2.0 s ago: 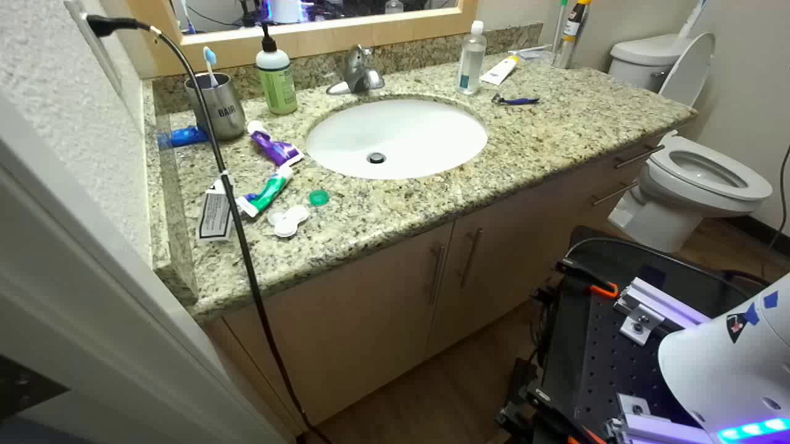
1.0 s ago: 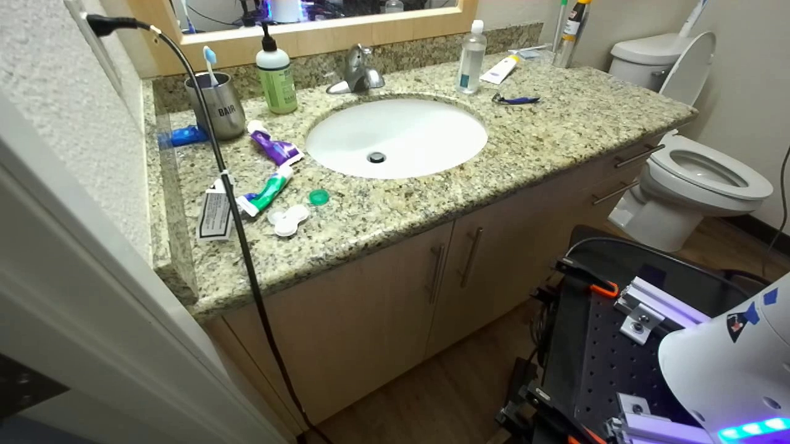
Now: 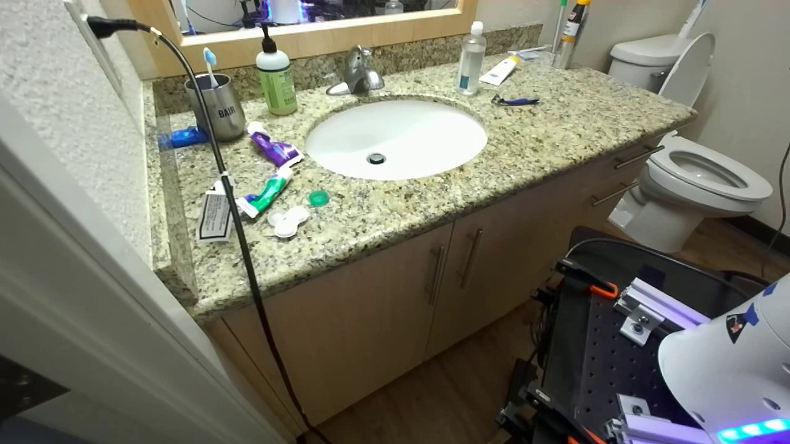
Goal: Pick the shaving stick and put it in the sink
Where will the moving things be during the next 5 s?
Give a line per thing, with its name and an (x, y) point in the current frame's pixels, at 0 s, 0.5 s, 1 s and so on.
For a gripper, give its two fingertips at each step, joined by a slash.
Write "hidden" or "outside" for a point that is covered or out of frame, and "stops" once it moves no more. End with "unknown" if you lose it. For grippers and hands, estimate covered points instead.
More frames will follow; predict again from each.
gripper: outside outside outside outside (559, 37)/(526, 20) (547, 66)/(519, 51) (551, 76)/(522, 64) (551, 98)/(519, 88) (545, 99)/(515, 89) stops

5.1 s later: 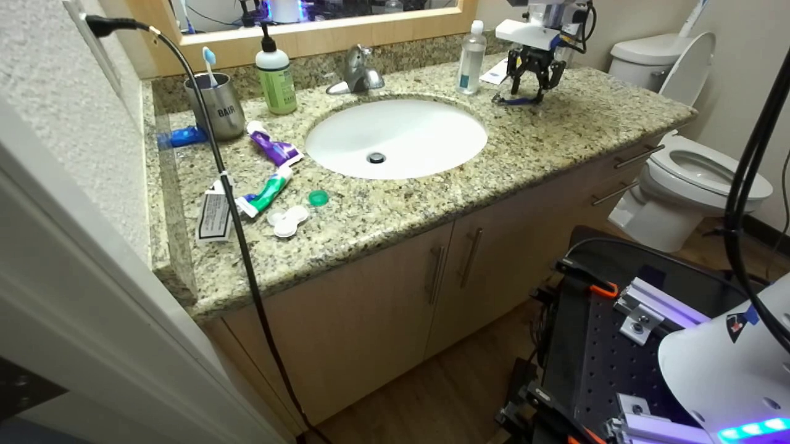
blue shaving razor: (515, 101) (509, 98) (508, 94) (529, 84) (549, 80) (546, 108) (523, 112) (476, 110) (429, 109) (424, 127) (436, 152)
gripper: (539, 101)/(516, 93) (530, 98)/(522, 95) (524, 95)/(521, 94) (553, 55)/(549, 54) (556, 69)/(552, 69) (544, 100)/(540, 100) (528, 101)/(524, 100) (491, 94)/(487, 92) (432, 92)/(429, 89) (463, 131)/(460, 130) (464, 164)/(460, 164)

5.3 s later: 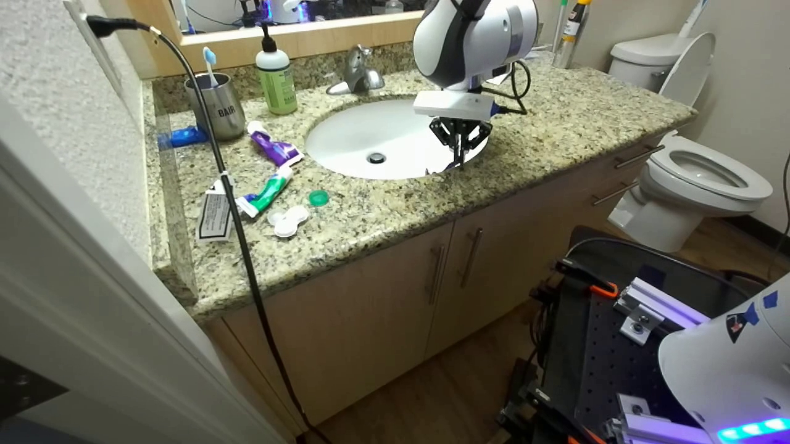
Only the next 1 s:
blue shaving razor: (443, 169) (423, 171) (416, 171)
gripper: (461, 160)/(457, 160) (477, 153)/(456, 150) (488, 119)/(448, 113)

